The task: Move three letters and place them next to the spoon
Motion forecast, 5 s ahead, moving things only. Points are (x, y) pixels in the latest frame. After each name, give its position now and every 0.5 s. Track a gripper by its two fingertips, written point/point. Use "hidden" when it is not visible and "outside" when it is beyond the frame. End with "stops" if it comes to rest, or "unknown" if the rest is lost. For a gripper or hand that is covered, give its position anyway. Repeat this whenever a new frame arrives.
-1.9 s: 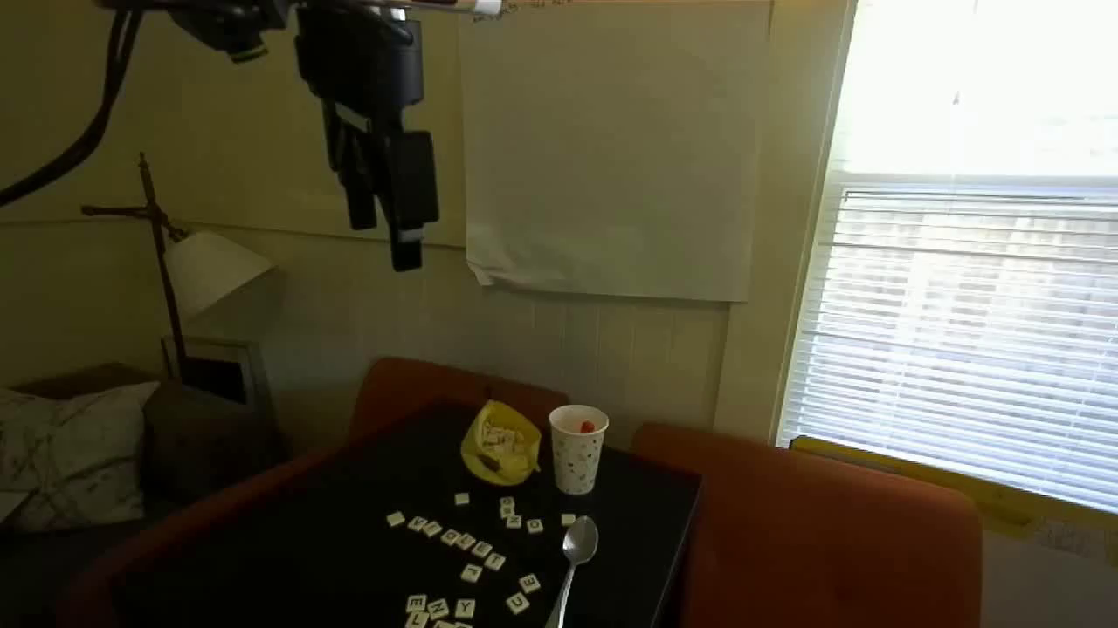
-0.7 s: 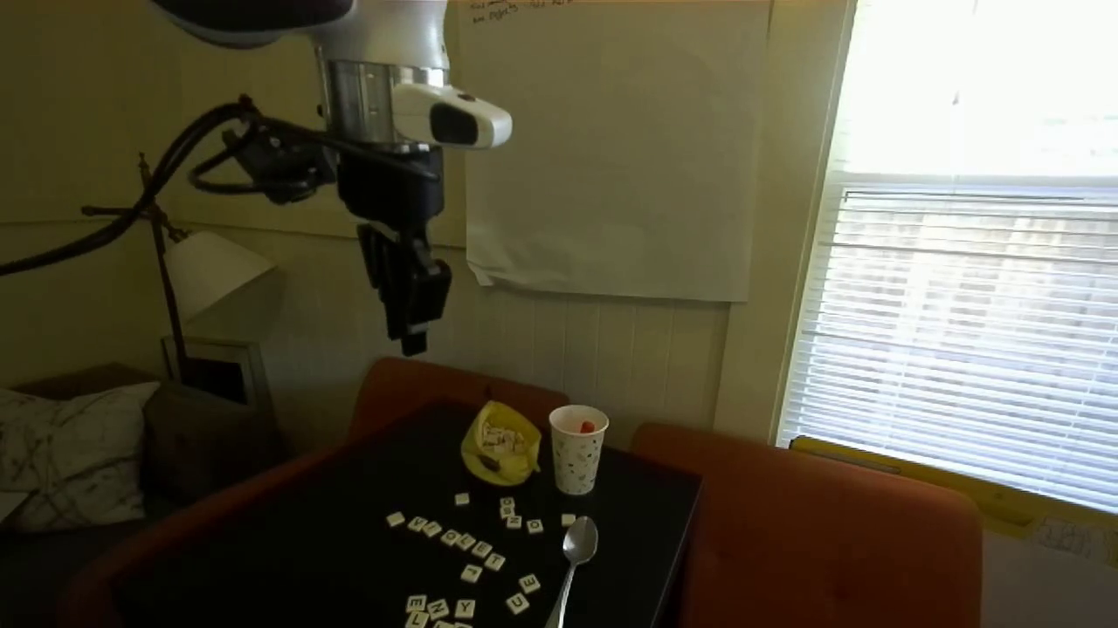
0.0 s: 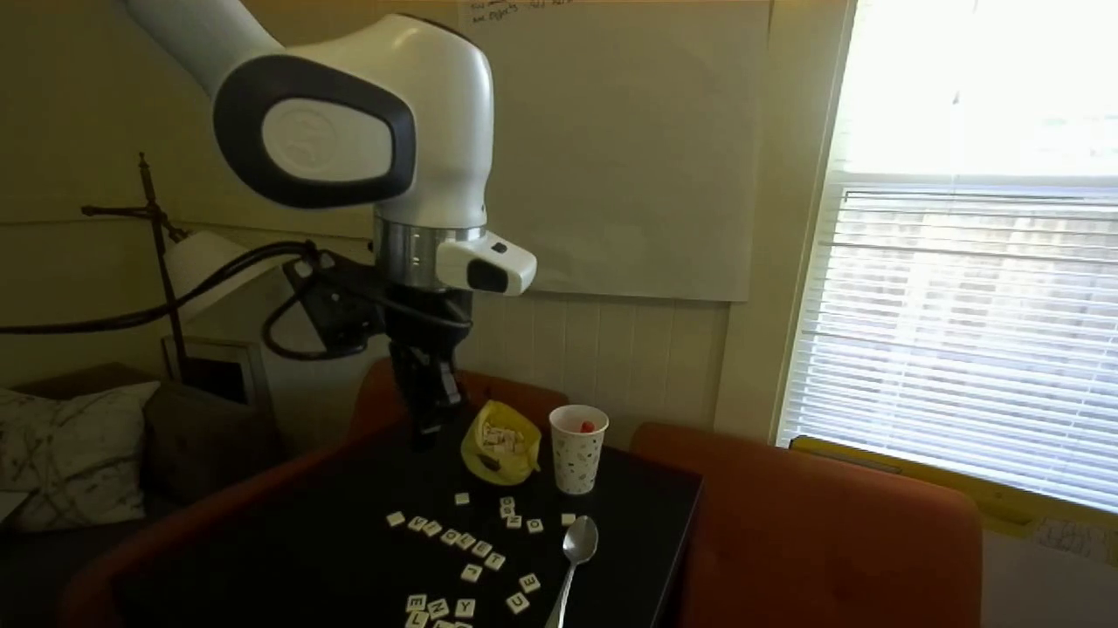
white letter tile: (482, 549) (482, 549) (482, 549) (482, 549) (482, 549) (482, 549) (482, 549) hidden hidden (528, 558) (539, 570)
gripper: (426, 446)/(425, 445) (437, 475)/(437, 474) (460, 500)/(460, 498) (449, 541)/(450, 539) (458, 503)/(459, 501) (476, 506)/(478, 505) (480, 542)/(481, 541) (487, 548)/(488, 547) (497, 543)/(498, 542) (527, 562)/(528, 560) (537, 570)/(538, 569)

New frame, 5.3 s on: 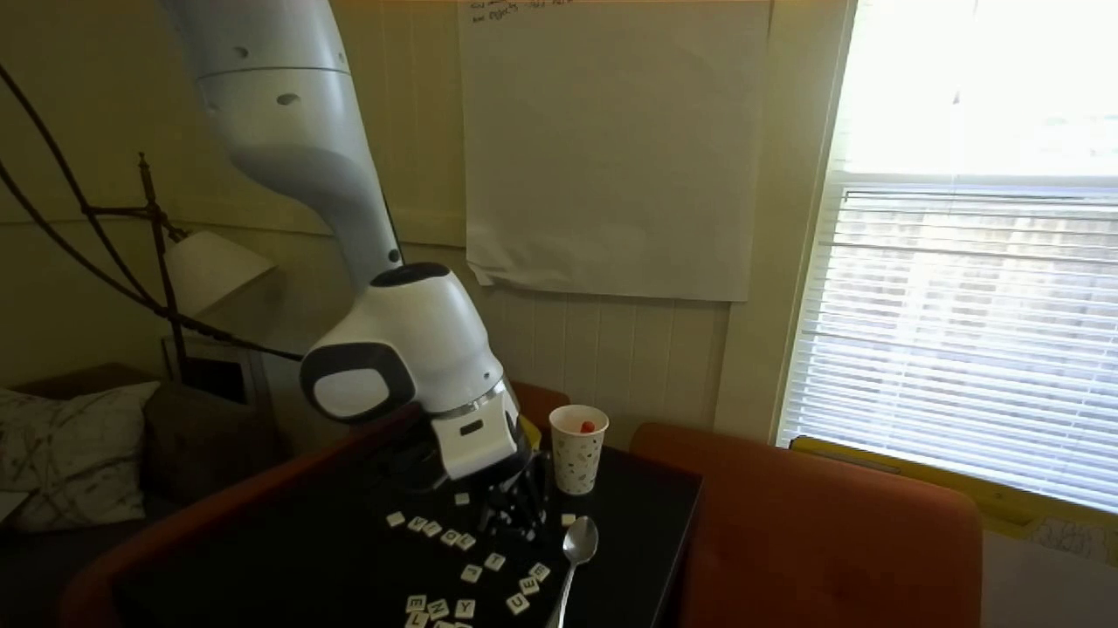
gripper: (541, 544)/(542, 542) (514, 479)/(515, 477) (444, 466)/(445, 465) (378, 504)/(378, 503) (358, 551)/(358, 550) (365, 560)/(365, 559) (382, 575)/(382, 574) (407, 583)/(407, 582) (411, 596)/(411, 595) (414, 601)/(414, 600) (410, 610)/(410, 609)

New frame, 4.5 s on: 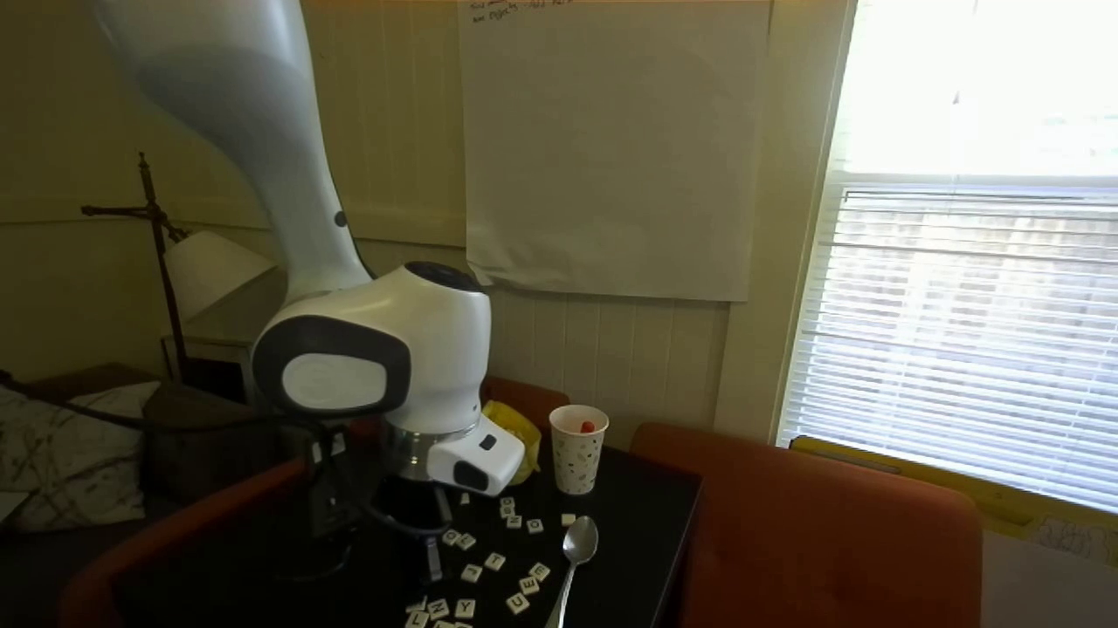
white letter tile: (438, 609) (442, 608) (446, 607) (460, 611) (481, 619) (502, 626) stops
white letter tile: (465, 609) (465, 609) (465, 609) (477, 613) (498, 619) (519, 626) stops
white letter tile: (416, 621) (423, 612) (430, 604) (444, 606) (463, 616) (481, 626) stops
gripper: (414, 600)/(414, 599) (410, 611)/(410, 609) (418, 596)/(418, 595) (440, 586)/(440, 585) (460, 590)/(460, 589) (477, 617)/(477, 616) (464, 594)/(464, 593) (409, 575)/(409, 574) (399, 580)/(399, 579) (407, 588)/(407, 587) (415, 588)/(415, 587)

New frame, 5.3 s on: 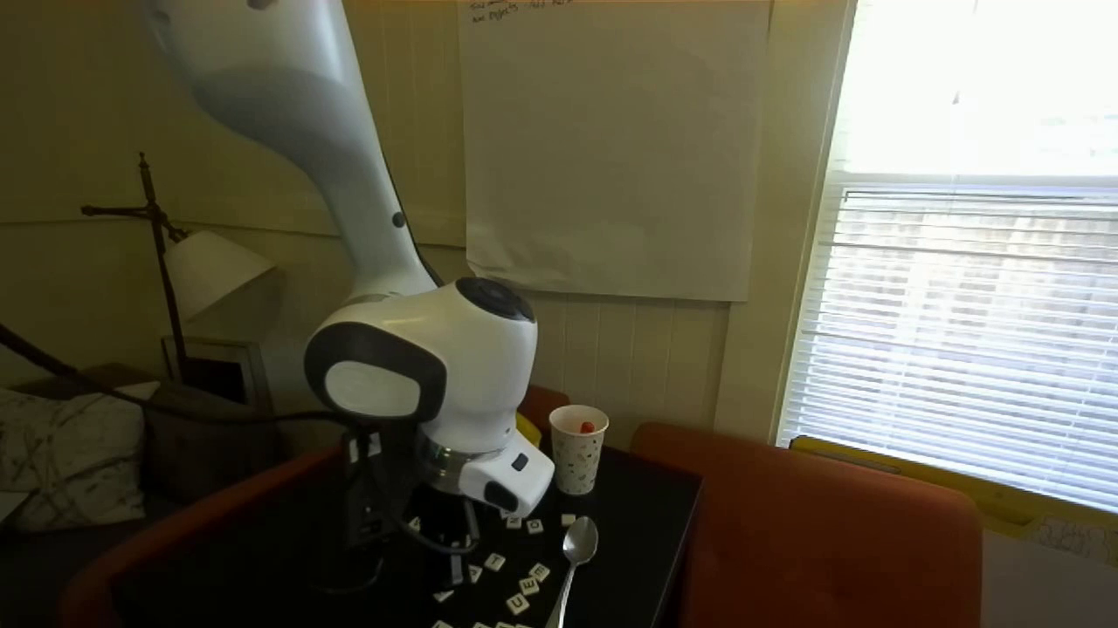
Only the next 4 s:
white letter tile: (442, 591) (479, 591) (505, 588) (515, 577) (521, 572) stops
gripper: (431, 591)/(431, 590) (468, 591)/(467, 589) (493, 587)/(493, 586) (502, 577)/(502, 576) (516, 570)/(516, 569) (520, 553)/(519, 552) (543, 490)/(543, 489) (509, 522)/(502, 492) (525, 494)/(505, 439)

